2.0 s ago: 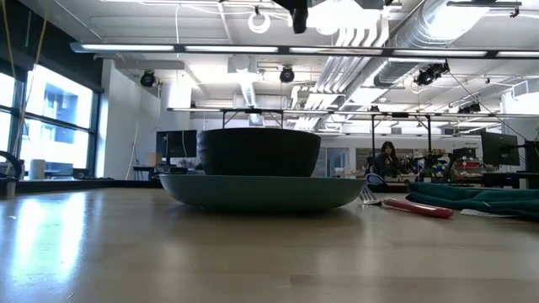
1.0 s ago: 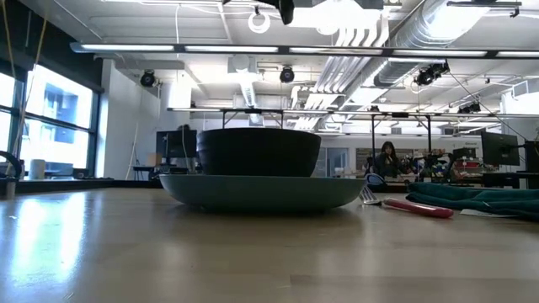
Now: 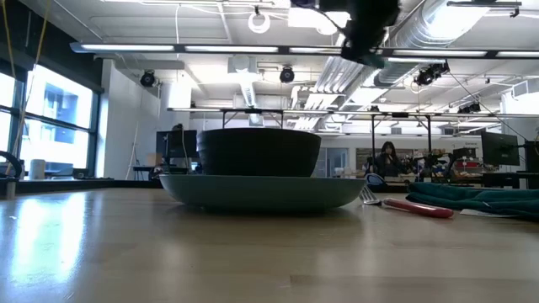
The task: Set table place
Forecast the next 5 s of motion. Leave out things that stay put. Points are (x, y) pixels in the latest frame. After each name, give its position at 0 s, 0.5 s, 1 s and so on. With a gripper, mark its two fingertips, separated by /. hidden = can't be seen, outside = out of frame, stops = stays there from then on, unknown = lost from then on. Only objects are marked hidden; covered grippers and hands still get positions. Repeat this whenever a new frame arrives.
iridescent purple spoon with green handle: (342, 30) (381, 19) (373, 19) (353, 45) (292, 64) (321, 114) (328, 130) (303, 100) (282, 12) hidden hidden
robot's left gripper: outside outside (201, 23)/(207, 19) (199, 28)/(205, 24) (192, 11)/(197, 6) outside outside outside outside outside outside
robot's right gripper: (352, 55)/(352, 55) (395, 34)/(395, 34) (404, 39)/(404, 39) (407, 67)/(407, 67) (340, 90)/(340, 90) (383, 141)/(383, 141) (383, 152)/(383, 152) (356, 128)/(356, 128) (299, 44)/(299, 44) outside outside

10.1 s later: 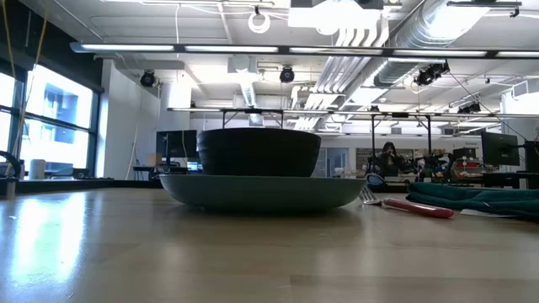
iridescent purple spoon with green handle: hidden hidden hidden hidden hidden hidden hidden (273, 101) (289, 137) (288, 146) (289, 146)
robot's left gripper: outside outside outside outside outside outside (183, 24)/(197, 5) (179, 24)/(191, 5) (180, 24)/(193, 5) (185, 21)/(197, 1) (186, 20)/outside
robot's right gripper: outside outside outside outside outside (365, 15)/(365, 15) (385, 17)/(385, 17) (335, 72)/(335, 72) (344, 105)/(344, 105) (349, 122)/(349, 122) (348, 119)/(347, 124)

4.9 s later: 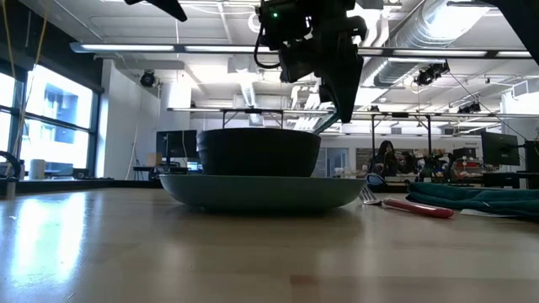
robot's left gripper: (186, 20)/outside (188, 19)/outside (195, 16)/(203, 8) (199, 22)/(199, 22) (154, 39)/(154, 39) (151, 56)/(151, 56) (151, 71)/(151, 71) stops
robot's right gripper: (347, 120)/(346, 123) (344, 92)/(343, 100) outside outside (419, 28)/(419, 28) (406, 77)/(406, 77) stops

